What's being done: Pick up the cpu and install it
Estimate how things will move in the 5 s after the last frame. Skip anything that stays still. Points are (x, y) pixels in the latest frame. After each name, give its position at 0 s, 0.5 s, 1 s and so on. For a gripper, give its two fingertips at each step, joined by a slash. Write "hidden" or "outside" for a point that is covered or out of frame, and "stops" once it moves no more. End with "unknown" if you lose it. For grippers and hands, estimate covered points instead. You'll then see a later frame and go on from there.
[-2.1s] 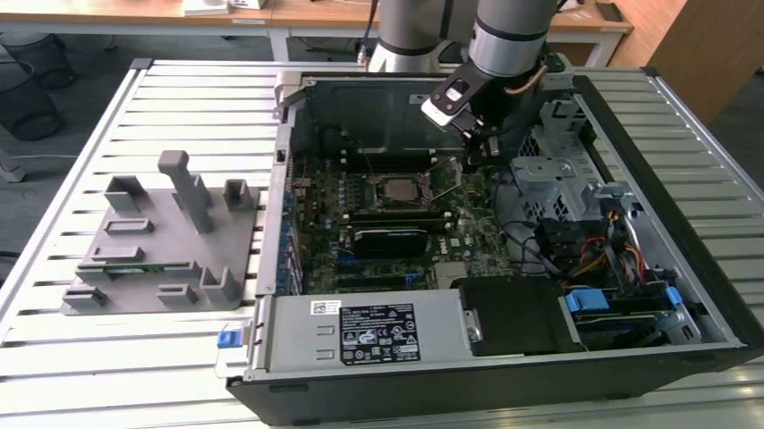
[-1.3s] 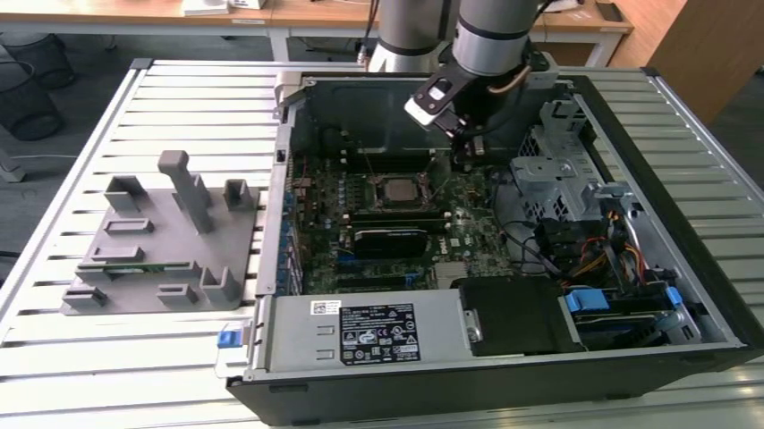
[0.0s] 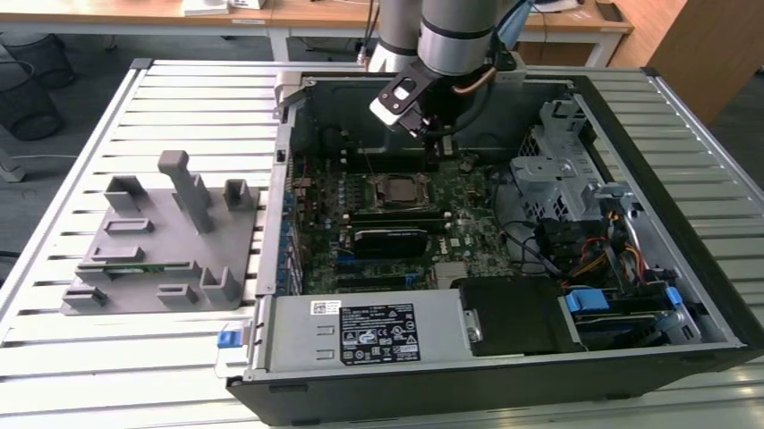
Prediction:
metal CPU socket load plate: (424, 174) (418, 178) (412, 182) (406, 185) (401, 188) stops
gripper: (429, 174)/(429, 173) (420, 175)/(420, 175) (406, 176)/(406, 176) (397, 177)/(397, 177) (392, 179)/(392, 179) (389, 183)/(389, 182) (386, 186)/(386, 185) (385, 188)/(385, 188) stops

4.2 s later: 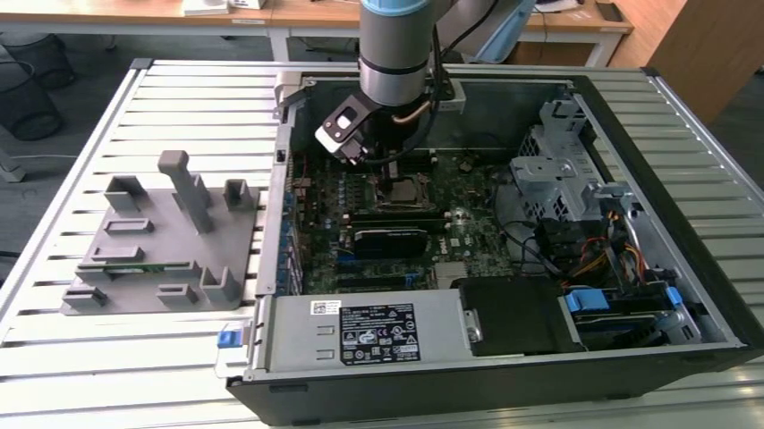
gripper: (384, 192)/(384, 191) (384, 193)/(384, 193) (385, 193)/(385, 193) (387, 193)/(387, 193) (387, 187)/(387, 187) (391, 187)/(391, 187) (395, 187)/(395, 187) (397, 187)/(397, 187) (397, 187)/(397, 187) (398, 184)/(398, 184) (398, 180)/(398, 180)

